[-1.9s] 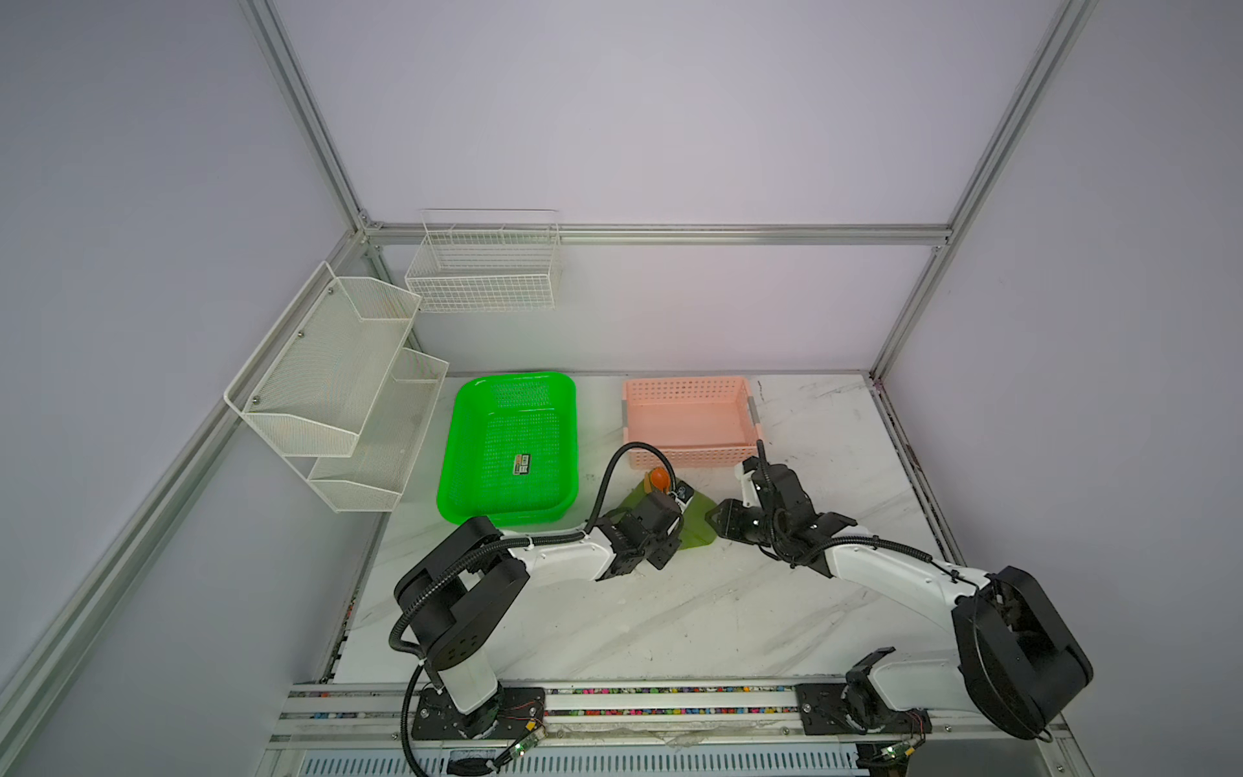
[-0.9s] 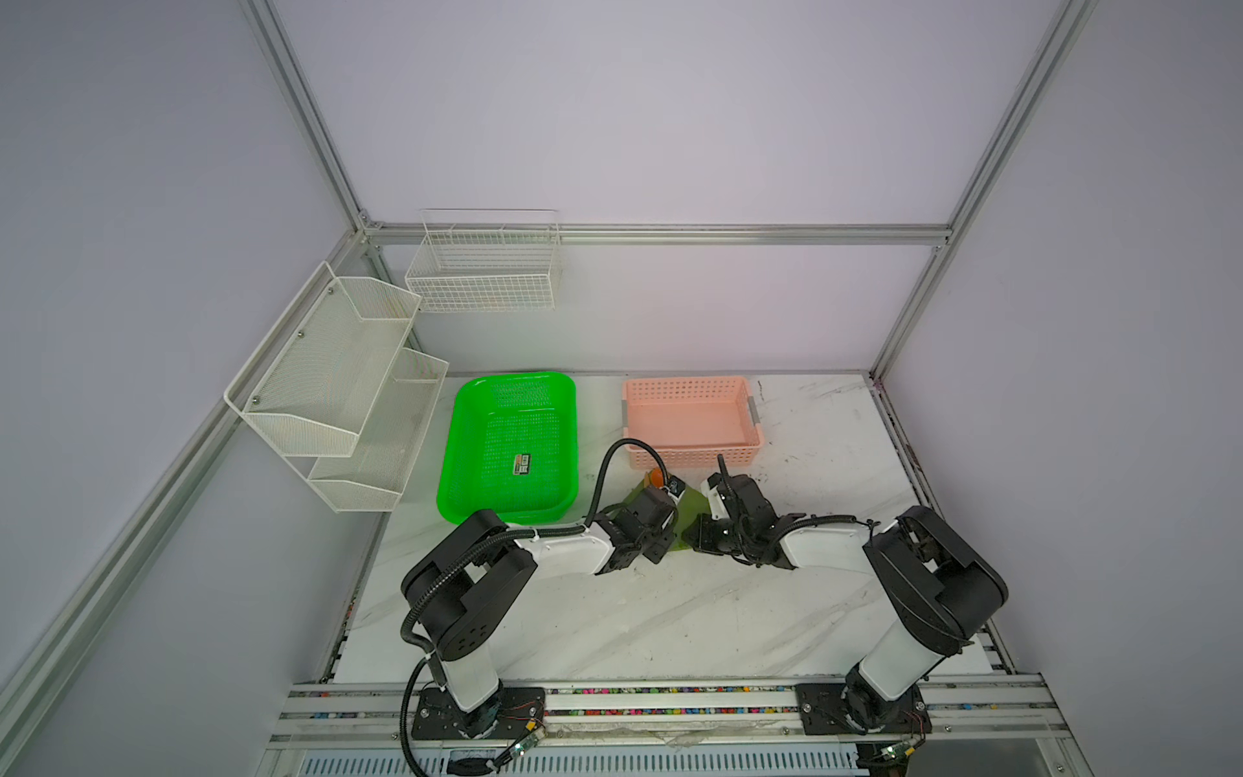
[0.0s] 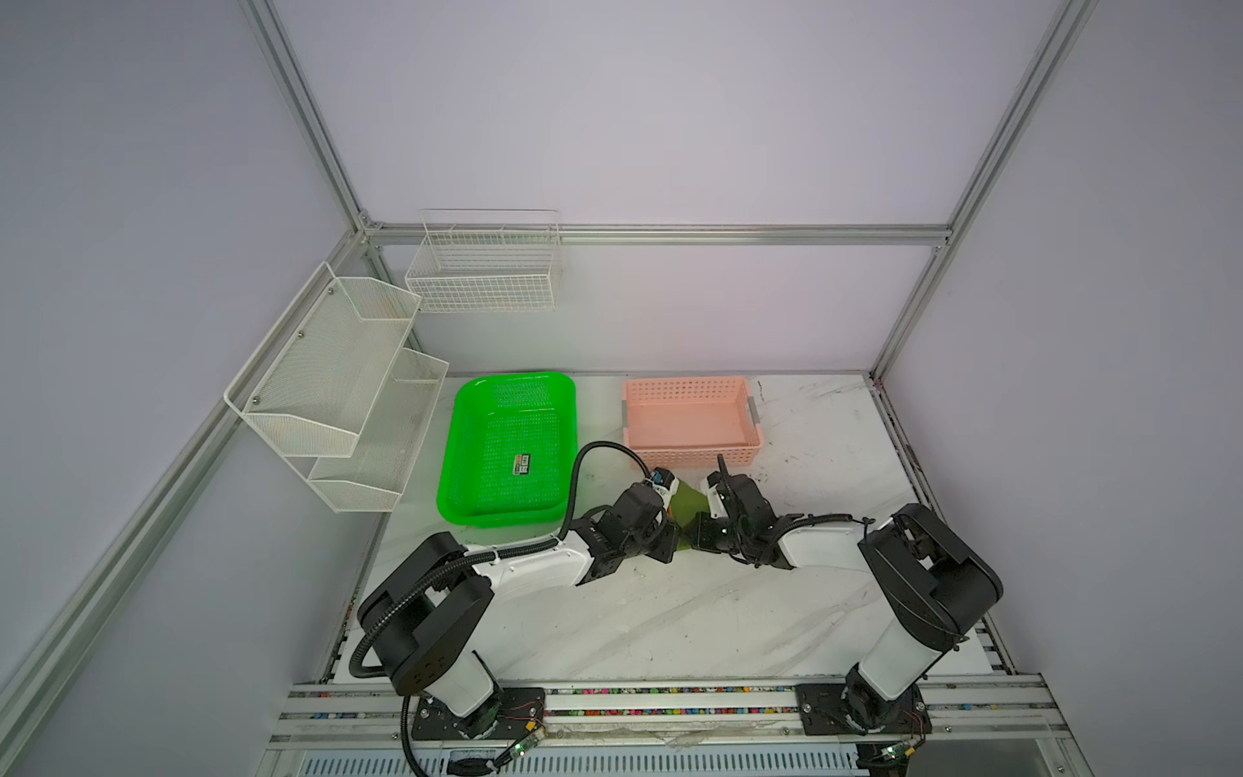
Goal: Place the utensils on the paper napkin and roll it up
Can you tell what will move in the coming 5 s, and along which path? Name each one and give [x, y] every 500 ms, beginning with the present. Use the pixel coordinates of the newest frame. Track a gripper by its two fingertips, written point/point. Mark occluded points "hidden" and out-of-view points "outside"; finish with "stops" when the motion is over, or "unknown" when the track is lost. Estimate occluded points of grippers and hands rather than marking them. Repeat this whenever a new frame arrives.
robot's left gripper: [670, 527]/[680, 531] [659, 538]/[666, 540] [656, 540]/[662, 541] [657, 539]/[662, 540] [656, 539]/[662, 540] [656, 539]/[661, 540] [655, 539]/[660, 540] [634, 543]/[641, 543] [654, 554]/[660, 554] stops

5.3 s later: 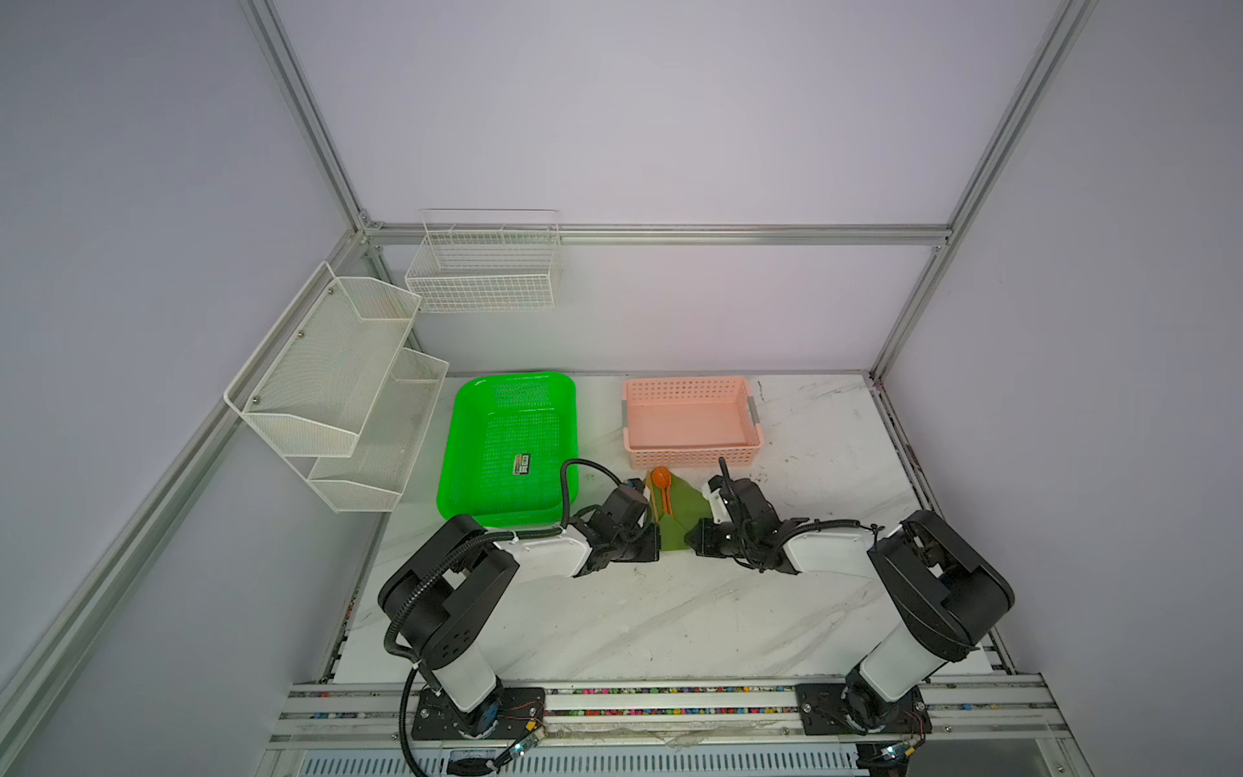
orange plastic fork: [651, 499] [651, 499] [657, 496] [663, 493] [668, 491] [674, 492] stops
robot's left gripper: [655, 544]/[659, 544] [646, 545]/[649, 544] [622, 546]/[624, 546] [653, 517]/[657, 516] [672, 529]/[675, 529] [675, 534]/[677, 534] [674, 532]/[677, 532] [674, 532]/[676, 532] [673, 531]/[676, 531] stops

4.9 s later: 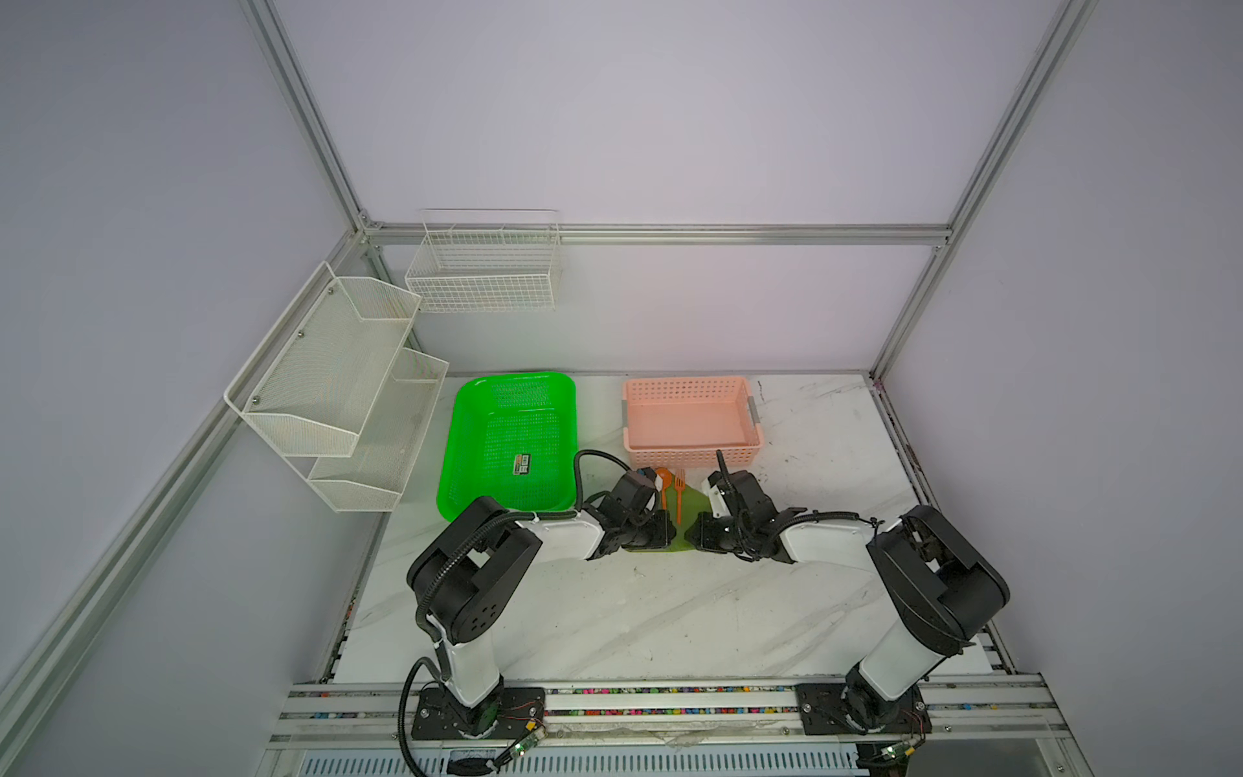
robot's left gripper: [669, 533]/[675, 532] [645, 488]/[663, 485] [646, 503]/[663, 500] [660, 494]/[684, 492] [648, 500]/[690, 502] [650, 504]/[681, 506] [655, 503]/[676, 505] [657, 504]/[672, 505] [658, 492]/[683, 494] [678, 517]/[687, 518] [671, 528]/[678, 528]

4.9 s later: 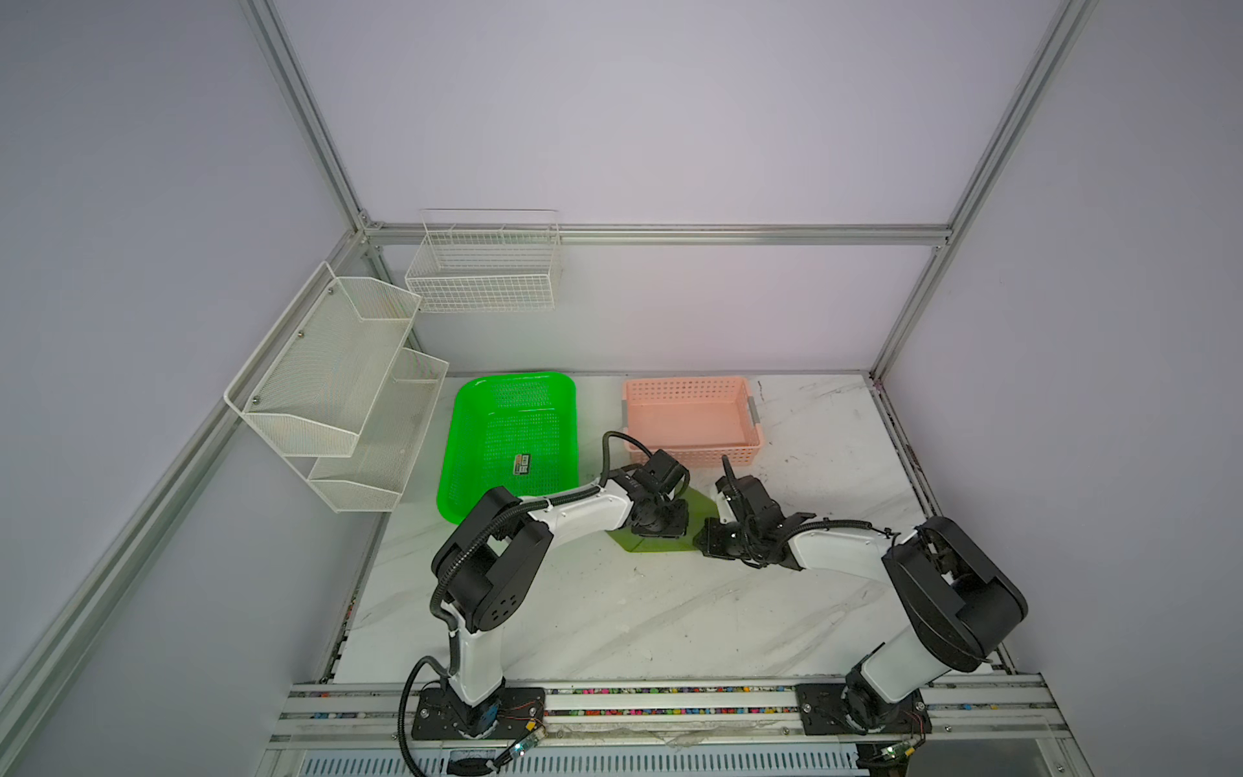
green paper napkin: [660, 517] [664, 517] [667, 517] [668, 517] [672, 520] [678, 526] [684, 532] [682, 531] [677, 530] [670, 530] [666, 530]
robot's right gripper: [694, 542]/[699, 543] [694, 542]/[700, 543] [722, 481]/[741, 488] [723, 510]/[744, 516] [716, 511]/[734, 516] [726, 519]/[727, 519] [737, 521]/[738, 522] [729, 521]/[730, 521] [698, 526]/[699, 526] [691, 515]/[692, 515] [675, 516]/[676, 516]

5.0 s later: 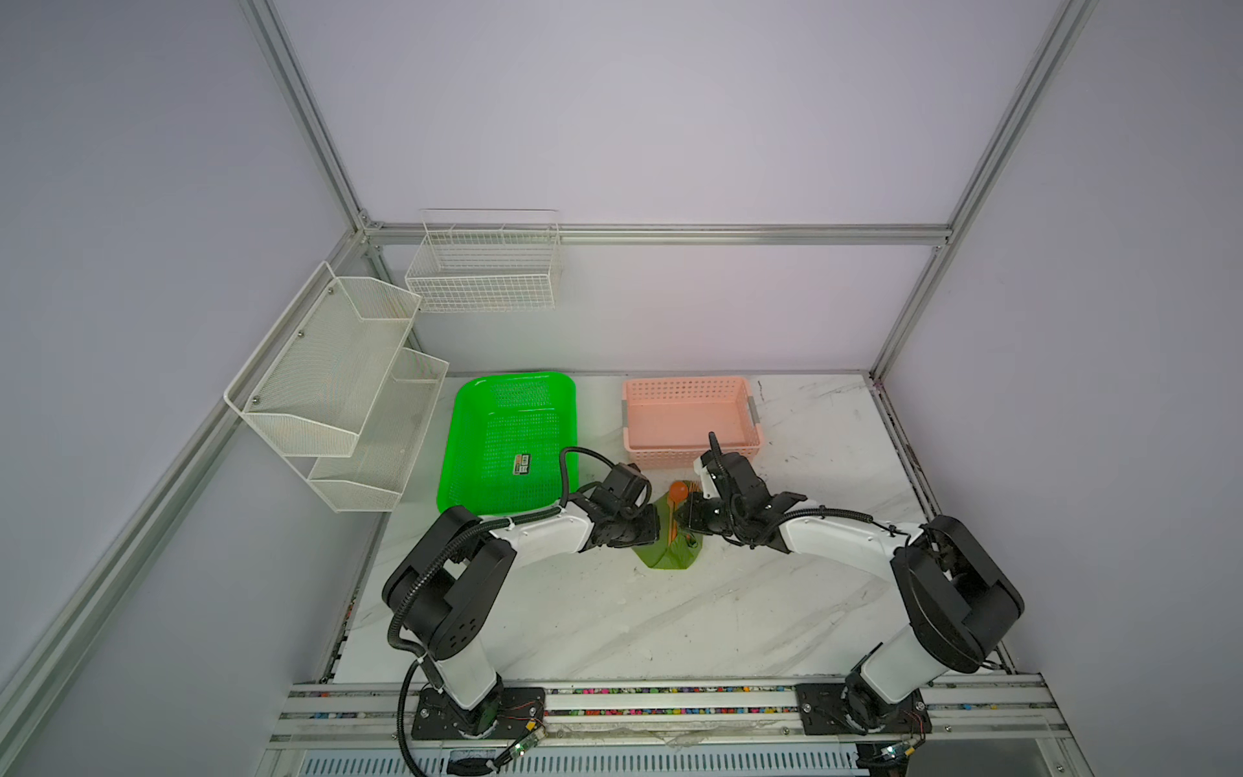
robot's left gripper: [653, 532]/[658, 531] [636, 518]/[641, 517] [634, 512]/[639, 511] [637, 520]/[647, 519] [654, 538]/[662, 538] [662, 541]/[664, 541] [650, 560]/[650, 560] [652, 563]/[653, 563] [662, 555]/[663, 555] stops
robot's right gripper: [675, 516]/[676, 516] [658, 520]/[659, 520] [652, 528]/[653, 528] [644, 529]/[654, 531] [639, 529]/[652, 531] stops

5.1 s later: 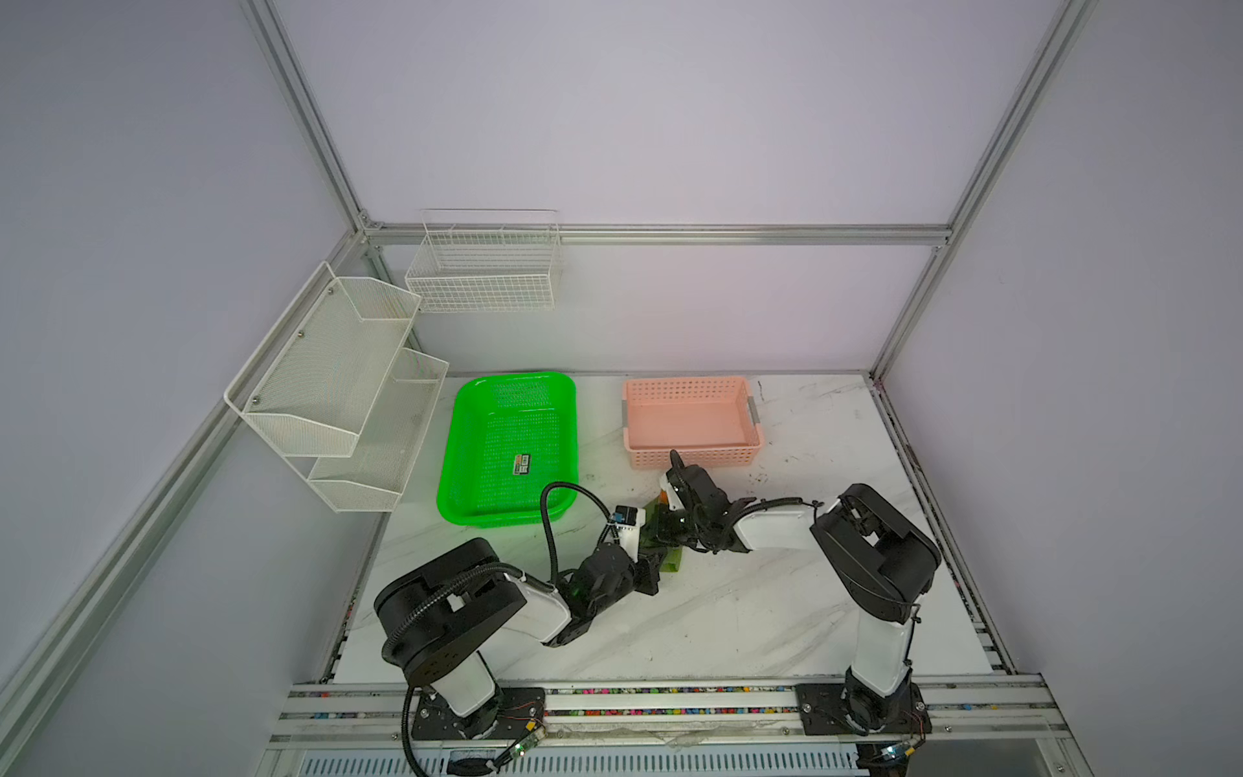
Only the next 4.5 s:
robot's left gripper: [665, 550]/[665, 550] [659, 555]/[659, 555] [653, 555]/[653, 555] [651, 548]/[652, 549] [648, 547]/[648, 547] [629, 531]/[650, 529] [630, 535]/[649, 532] [631, 527]/[653, 523] [638, 526]/[657, 522] [646, 521]/[647, 521]
robot's right gripper: [642, 532]/[643, 532] [642, 532]/[644, 532] [636, 483]/[648, 487] [677, 515]/[684, 517] [678, 520]/[686, 521] [670, 529]/[677, 530] stops

